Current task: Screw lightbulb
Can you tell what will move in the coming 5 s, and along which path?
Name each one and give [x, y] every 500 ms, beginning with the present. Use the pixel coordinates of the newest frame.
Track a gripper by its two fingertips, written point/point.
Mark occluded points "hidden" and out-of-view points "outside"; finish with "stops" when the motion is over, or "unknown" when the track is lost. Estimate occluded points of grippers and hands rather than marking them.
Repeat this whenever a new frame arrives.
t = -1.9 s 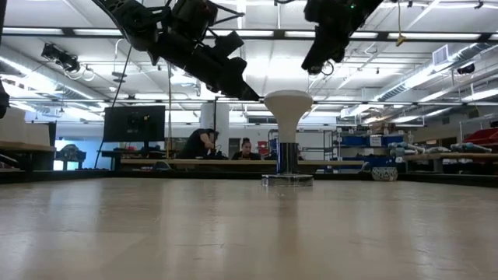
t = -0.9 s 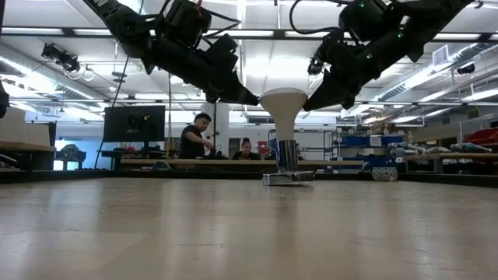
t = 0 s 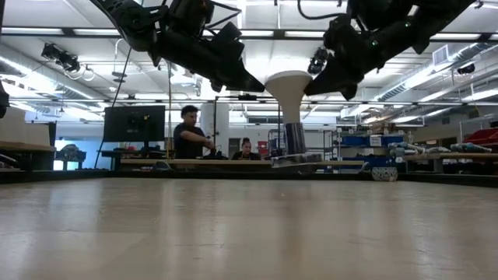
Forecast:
white lightbulb: [289, 96] [289, 98] [289, 105] [288, 112] [288, 115] stops
chrome lamp socket base: [296, 146] [288, 148] [289, 155] [290, 163] [289, 166] stops
robot's left gripper: [265, 88]/[265, 88] [266, 87]/[266, 87] [265, 89]/[265, 89] [262, 97]/[262, 97] [262, 95]/[262, 95] [249, 66]/[249, 66] [233, 37]/[233, 37] [215, 12]/[215, 12] [198, 20]/[198, 20] [182, 36]/[182, 36] [180, 57]/[180, 57]
robot's right gripper: [305, 92]/[305, 92] [306, 96]/[307, 96] [307, 96]/[307, 97] [311, 101]/[311, 102] [311, 99]/[311, 99] [323, 77]/[323, 78] [341, 65]/[341, 65] [354, 46]/[354, 46] [370, 38]/[370, 38] [374, 42]/[374, 42] [371, 61]/[370, 62]

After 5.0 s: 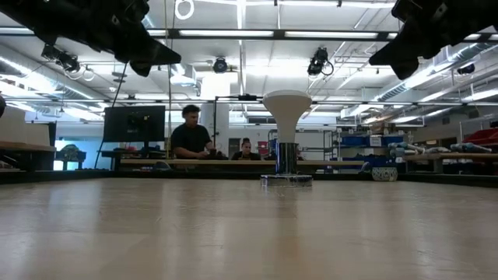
robot's left gripper: [180, 57]/[180, 57] [180, 60]/[180, 60] [180, 60]/[180, 60] [182, 65]/[182, 65] [219, 84]/[219, 84] [245, 85]/[245, 85] [261, 78]/[261, 78] [274, 101]/[274, 101] [276, 102]/[276, 102] [272, 109]/[272, 109] [270, 112]/[270, 112]
robot's right gripper: [371, 61]/[370, 62] [363, 48]/[362, 50] [363, 52]/[363, 52] [366, 78]/[366, 78] [354, 79]/[354, 79] [336, 77]/[336, 77] [312, 80]/[312, 81] [297, 90]/[297, 90] [298, 97]/[298, 97] [299, 101]/[299, 101] [308, 114]/[308, 114]

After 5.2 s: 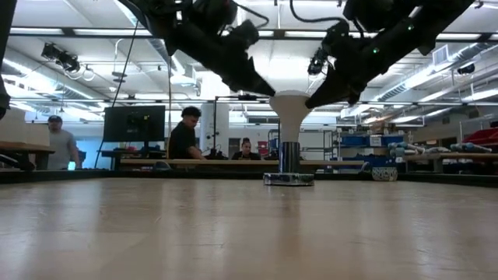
white lightbulb: [290, 116] [290, 117] [290, 117] [290, 117] [290, 117] [295, 113] [308, 114] [311, 116] [302, 115] [293, 115] [289, 115]
chrome lamp socket base: [289, 166] [289, 166] [289, 166] [289, 166] [294, 166] [316, 162] [319, 164] [310, 166] [301, 166] [292, 166] [288, 166]
robot's left gripper: [273, 94]/[273, 94] [273, 85]/[273, 85] [283, 100]/[283, 100] [280, 104]/[280, 104] [276, 109]/[276, 109] [271, 102]/[271, 102] [272, 100]/[272, 100] [272, 100]/[272, 100] [272, 100]/[272, 100] [270, 100]/[270, 100] [273, 94]/[273, 94]
robot's right gripper: [307, 107]/[307, 107] [301, 97]/[301, 97] [301, 98]/[301, 98] [303, 102]/[303, 102] [309, 112]/[309, 112] [312, 103]/[312, 103] [326, 123]/[326, 123] [333, 142]/[333, 143] [333, 156]/[334, 156] [308, 172]/[308, 173] [301, 142]/[302, 143]

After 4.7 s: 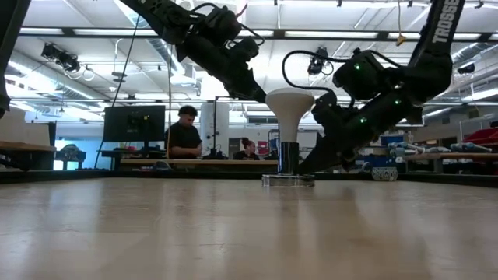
white lightbulb: [289, 115] [289, 115] [289, 115] [290, 115] [290, 116] [292, 114] [297, 112] stops
chrome lamp socket base: [288, 166] [288, 166] [288, 166] [290, 166] [293, 166] [302, 165] [306, 164] [298, 166] [298, 166] [300, 166] [305, 166]
robot's left gripper: [269, 101]/[269, 101] [275, 91]/[275, 91] [281, 94]/[281, 94] [282, 98]/[282, 98] [276, 105]/[276, 105] [271, 100]/[271, 100] [279, 82]/[279, 82] [281, 79]/[281, 79] [286, 89]/[286, 89] [289, 102]/[289, 102] [284, 105]/[284, 105]
robot's right gripper: [298, 172]/[298, 172] [299, 104]/[299, 105] [288, 92]/[288, 92] [291, 97]/[291, 97] [296, 100]/[296, 100] [310, 113]/[310, 113] [319, 95]/[320, 95] [323, 106]/[324, 106] [307, 93]/[308, 94] [307, 99]/[307, 99] [314, 109]/[314, 109]

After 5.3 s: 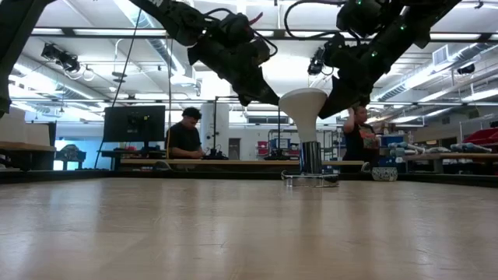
white lightbulb: [303, 114] [305, 114] [295, 115] stops
chrome lamp socket base: [311, 166] [312, 166] [300, 166] [295, 166] stops
robot's left gripper: [282, 102]/[282, 102] [280, 94]/[280, 94] [278, 78]/[278, 78] [280, 75]/[280, 75] [286, 96]/[286, 96] [287, 98]/[287, 98] [283, 103]/[283, 103] [274, 96]/[274, 96] [282, 98]/[282, 98] [286, 109]/[286, 109] [277, 121]/[277, 121]
robot's right gripper: [320, 116]/[320, 116] [325, 112]/[325, 112] [312, 116]/[313, 117] [302, 111]/[303, 111] [301, 96]/[301, 97] [303, 101]/[303, 102] [307, 109]/[308, 109] [314, 95]/[314, 95] [299, 88]/[299, 88] [300, 97]/[300, 98] [309, 102]/[309, 102]

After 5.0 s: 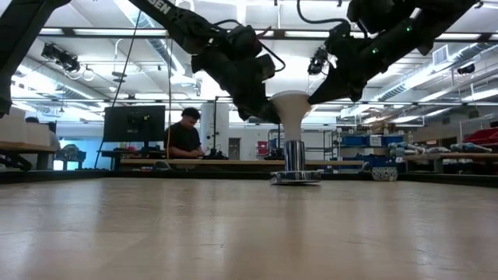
white lightbulb: [292, 115] [289, 118] [293, 118] [293, 118] [294, 118] [296, 117] [300, 117] [300, 117] [302, 117] [304, 117] [307, 117]
chrome lamp socket base: [295, 164] [292, 166] [292, 166] [293, 166] [295, 166] [296, 166] [297, 166] [299, 166] [304, 166] [309, 166] [313, 166]
robot's left gripper: [277, 121]/[277, 121] [268, 110]/[268, 110] [282, 77]/[282, 77] [285, 104]/[285, 104] [287, 109]/[287, 109] [275, 118]/[275, 118] [265, 128]/[265, 128] [282, 104]/[282, 104] [291, 100]/[291, 100] [283, 102]/[283, 102] [281, 103]/[281, 103]
robot's right gripper: [309, 102]/[309, 102] [311, 102]/[311, 102] [308, 96]/[308, 97] [305, 92]/[305, 92] [306, 101]/[306, 101] [313, 112]/[313, 112] [321, 106]/[321, 106] [319, 84]/[319, 84] [311, 97]/[311, 98] [320, 105]/[321, 106] [327, 110]/[328, 110]

